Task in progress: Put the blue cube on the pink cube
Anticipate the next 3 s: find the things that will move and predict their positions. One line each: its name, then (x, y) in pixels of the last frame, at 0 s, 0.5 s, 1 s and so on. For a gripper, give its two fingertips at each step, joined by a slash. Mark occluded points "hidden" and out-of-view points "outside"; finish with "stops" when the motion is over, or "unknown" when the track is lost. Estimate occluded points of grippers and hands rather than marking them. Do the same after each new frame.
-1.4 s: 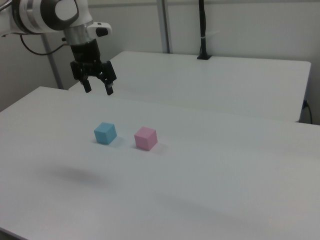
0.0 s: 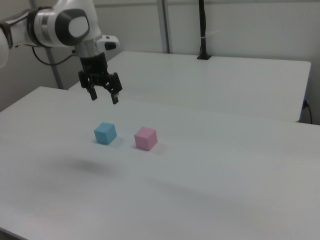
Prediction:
blue cube: (106, 133) (106, 133) (106, 133) (107, 131) (118, 125) (134, 123) (143, 126)
gripper: (116, 103)/(96, 100) (112, 120)/(94, 117) (111, 133)/(95, 129) (108, 137)/(98, 133) (116, 125)/(106, 122) (147, 127)/(136, 124) (153, 129)/(136, 125)

